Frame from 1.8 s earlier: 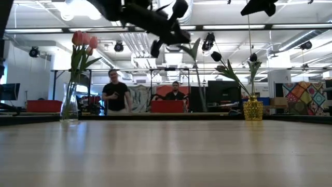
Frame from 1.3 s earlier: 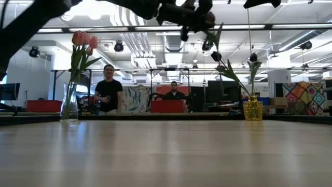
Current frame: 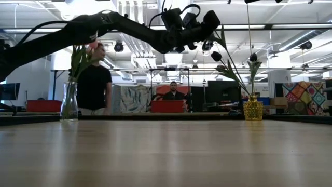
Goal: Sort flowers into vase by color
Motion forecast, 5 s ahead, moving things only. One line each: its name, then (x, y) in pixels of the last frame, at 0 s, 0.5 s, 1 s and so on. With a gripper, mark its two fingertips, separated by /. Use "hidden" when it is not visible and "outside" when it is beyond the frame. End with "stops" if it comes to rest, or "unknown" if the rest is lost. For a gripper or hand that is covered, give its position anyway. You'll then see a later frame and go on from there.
dark red tulip: (224, 48) (225, 55) (223, 52) (224, 48) (228, 51) (230, 54) (230, 55) (232, 62) (232, 66) (230, 70) (229, 71)
robot's left gripper: (215, 26)/(215, 26) (215, 36)/(215, 36) (210, 27)/(210, 27) (212, 23)/(212, 23) (219, 25)/(219, 25) (222, 33)/(222, 33) (221, 32)/(221, 32) (224, 43)/(224, 43) (224, 43)/(227, 42) (224, 48)/(228, 45) (221, 43)/(226, 38)

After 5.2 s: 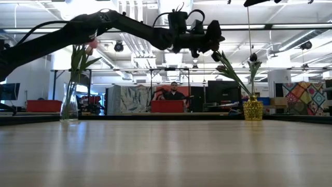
dark red tulip: (229, 71) (229, 71) (229, 71) (229, 71) (237, 69) (250, 66) stops
robot's left gripper: (220, 42)/(224, 37) (211, 23)/(214, 20) (213, 35)/(213, 35) (213, 35)/(213, 35) (220, 40)/(220, 40) (220, 32)/(220, 32) (231, 21)/(231, 21) (253, 26)/(253, 26) (224, 24)/(224, 24) (173, 17)/(173, 17) (151, 31)/(151, 31)
robot's right gripper: (245, 6)/(245, 6) (245, 6)/(245, 6) (245, 6)/(245, 6) (245, 6)/(245, 6) (245, 6)/(245, 6) (245, 7)/(245, 7) outside outside outside (234, 13)/(234, 13) (234, 28)/(234, 28)

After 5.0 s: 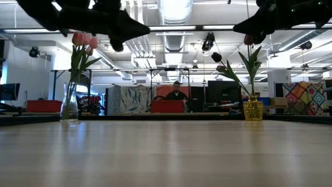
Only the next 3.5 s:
robot's left gripper: (151, 31)/(151, 31) (120, 44)/(120, 44) (100, 65)/(100, 65) (89, 56)/(89, 56) (90, 61)/(90, 61) (91, 66)/(91, 66) (92, 70)/(92, 70) (92, 73)/(92, 73)
robot's right gripper: (234, 28)/(234, 28) (240, 38)/(240, 38) (253, 42)/(253, 42) (256, 44)/(256, 44) (253, 52)/(253, 52) stops

